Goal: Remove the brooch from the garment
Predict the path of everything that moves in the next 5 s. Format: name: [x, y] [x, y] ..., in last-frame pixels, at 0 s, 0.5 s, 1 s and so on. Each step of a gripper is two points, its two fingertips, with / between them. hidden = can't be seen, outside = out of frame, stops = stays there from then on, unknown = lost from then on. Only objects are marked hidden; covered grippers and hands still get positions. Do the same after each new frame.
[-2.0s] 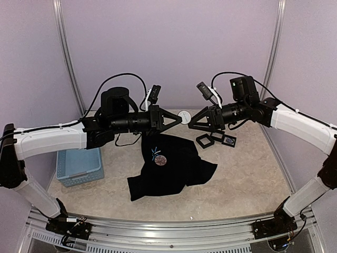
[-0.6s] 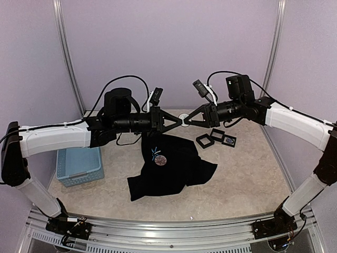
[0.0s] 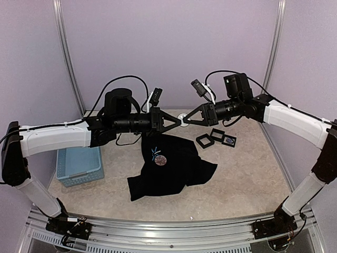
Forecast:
round orange brooch with white back: [183, 120] [182, 123] [182, 126] [181, 127] [181, 128] [183, 125] [184, 121] [183, 121] [183, 120] [188, 113] hidden
robot's left gripper: [180, 123]/[181, 123] [180, 126]/[180, 125] [179, 128]/[179, 128] [178, 130]/[178, 130] [178, 130]/[178, 129] [180, 129]/[180, 129] [181, 123]/[182, 122] [181, 123]/[181, 123] [180, 123]/[181, 123] [174, 127]/[183, 120] [142, 128]/[156, 117]
robot's right gripper: [184, 121]/[184, 120] [183, 124]/[183, 124] [182, 127]/[182, 127] [182, 129]/[182, 129] [182, 128]/[183, 128] [186, 116]/[186, 116] [186, 121]/[187, 121] [187, 121]/[187, 121] [188, 119]/[188, 119] [192, 113]/[192, 113] [211, 117]/[211, 117]

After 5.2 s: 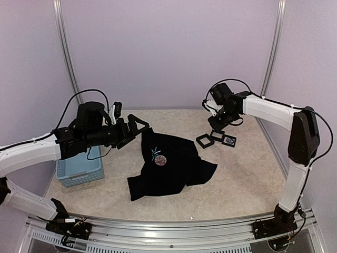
round pink patterned brooch with white back: [161, 160] [161, 160] [161, 160] [161, 160] [161, 160] [161, 160] [161, 159] [164, 150] [161, 116] [168, 112] [170, 112]
black garment with blue emblem: [170, 167] [170, 167] [170, 167] [170, 167] [170, 167] [170, 167] [170, 166] [168, 164] [160, 147] [164, 145] [166, 147]
robot's left gripper: [135, 136]/[148, 125] [136, 139]/[149, 128] [138, 140]/[151, 130] [139, 142]/[152, 131] [139, 142]/[152, 132] [145, 147]/[157, 139] [155, 153]/[164, 148] [165, 138]/[165, 137] [159, 109]/[159, 108] [165, 102]/[165, 101] [166, 104]/[167, 103]
robot's right gripper: [216, 126]/[216, 125] [221, 124]/[221, 124] [221, 131]/[221, 130] [220, 130]/[220, 130] [214, 133]/[221, 129] [212, 117]/[223, 112] [207, 116]/[217, 112] [207, 101]/[216, 98] [185, 103]/[191, 101] [175, 106]/[179, 105] [166, 118]/[172, 116]

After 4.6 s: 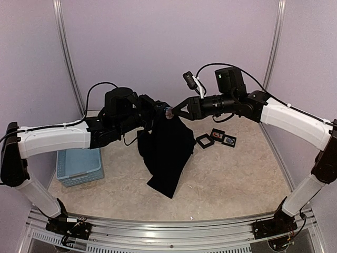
round pink patterned brooch with white back: [170, 113] [170, 112] hidden hidden [174, 109] [176, 111] [179, 113] [181, 142] [182, 182] [182, 186] [182, 186]
black garment with blue emblem: [166, 147] [166, 147] [166, 147] [166, 147] [166, 147] [167, 150] [168, 153] [169, 157] [170, 161] stops
robot's left gripper: [165, 105]/[166, 104] [166, 105]/[167, 104] [167, 105]/[167, 104] [168, 106]/[168, 105] [167, 107]/[167, 105] [155, 118]/[160, 103] [145, 110]/[155, 95] [154, 104]/[167, 94] [143, 119]/[158, 115] [180, 137]/[198, 144] [172, 168]/[193, 173]
robot's right gripper: [172, 111]/[176, 110] [166, 118]/[172, 116] [164, 117]/[171, 114] [170, 115]/[173, 114] [175, 113]/[175, 112] [182, 108]/[183, 108] [181, 116]/[182, 116] [187, 121]/[187, 121] [177, 137]/[184, 128] [204, 129]/[214, 125] [204, 126]/[215, 124]

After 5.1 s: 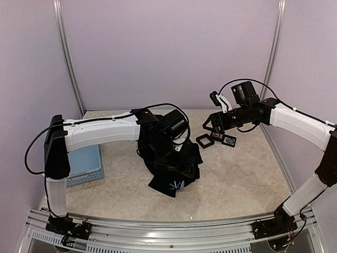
round pink patterned brooch with white back: [182, 186] [180, 191] [175, 189] [174, 173] [180, 143] [180, 141] [181, 142] [181, 143] [180, 149] [179, 157] [180, 153]
black garment with blue emblem: [170, 161] [170, 161] [170, 161] [170, 160] [170, 160] [173, 168] [174, 170] [174, 170] [173, 175] stops
robot's left gripper: [172, 173]/[193, 177] [167, 183]/[188, 188] [169, 188]/[176, 190] [173, 170]/[175, 170] [179, 141]/[179, 140] [179, 141]/[179, 139] [180, 141]/[180, 139] [180, 142]/[181, 140] [178, 151]/[181, 135] [159, 130]/[170, 119] [165, 144]/[176, 140]
robot's right gripper: [204, 126]/[214, 123] [204, 127]/[215, 125] [205, 125]/[215, 123] [207, 120]/[216, 115] [202, 133]/[206, 119] [194, 142]/[197, 128] [189, 146]/[190, 135] [186, 147]/[186, 140] [185, 149]/[185, 148] [184, 158]/[184, 157] [184, 156]/[184, 155]

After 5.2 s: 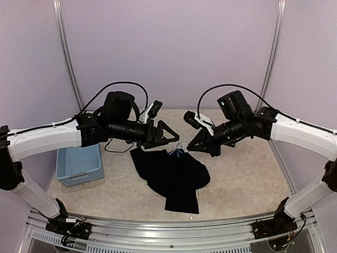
round pink patterned brooch with white back: [183, 147] [182, 132] [181, 118] [180, 107] [177, 104] [174, 101] [172, 101] [170, 102] [168, 104] [168, 105] [164, 107]
black garment with blue emblem: [173, 176] [174, 169] [176, 161] [177, 155] [176, 158] [174, 160] [173, 161] [172, 162] [171, 163] stops
robot's left gripper: [169, 142]/[179, 138] [173, 141]/[183, 135] [181, 135]/[186, 129] [160, 106]/[165, 99] [166, 98]/[170, 93] [169, 100]/[171, 97] [165, 96]/[166, 93] [165, 104]/[166, 102] [163, 103]/[165, 101] [163, 103]/[164, 102] [163, 107]/[163, 107]
robot's right gripper: [188, 149]/[188, 148] [189, 136]/[189, 136] [190, 120]/[190, 120] [183, 110]/[183, 110] [179, 103]/[179, 103] [177, 103]/[177, 103] [175, 107]/[175, 107] [174, 106]/[174, 106] [173, 108]/[173, 108] [173, 109]/[172, 108] [174, 108]/[173, 105]

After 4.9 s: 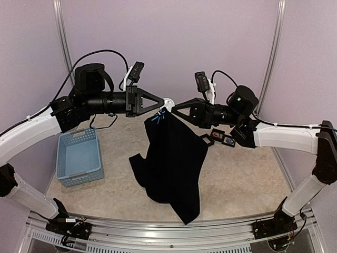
round pink patterned brooch with white back: [167, 105] [154, 112] [151, 129] [154, 135] hidden [157, 136] [156, 135] [160, 143] [165, 145] [168, 144] [171, 147]
black garment with blue emblem: [171, 163] [168, 166] [165, 173] [164, 177] [164, 180] [164, 179] [165, 178] [167, 182] [169, 182] stops
robot's left gripper: [164, 103]/[164, 103] [152, 108]/[153, 108] [145, 133]/[145, 133] [153, 138]/[153, 137] [157, 134]/[158, 134] [153, 131]/[153, 130] [154, 133]/[155, 133] [159, 141]/[160, 141] [163, 142]/[164, 142] [167, 142]/[168, 142] [172, 144]/[172, 144]
robot's right gripper: [173, 109]/[172, 109] [176, 109]/[180, 106] [166, 134]/[170, 124] [152, 145]/[158, 134] [153, 144]/[162, 135] [157, 143]/[162, 139] [160, 144]/[161, 143] [166, 151]/[166, 149] [173, 146]/[175, 141] [179, 139]/[179, 135] [177, 145]/[176, 142]

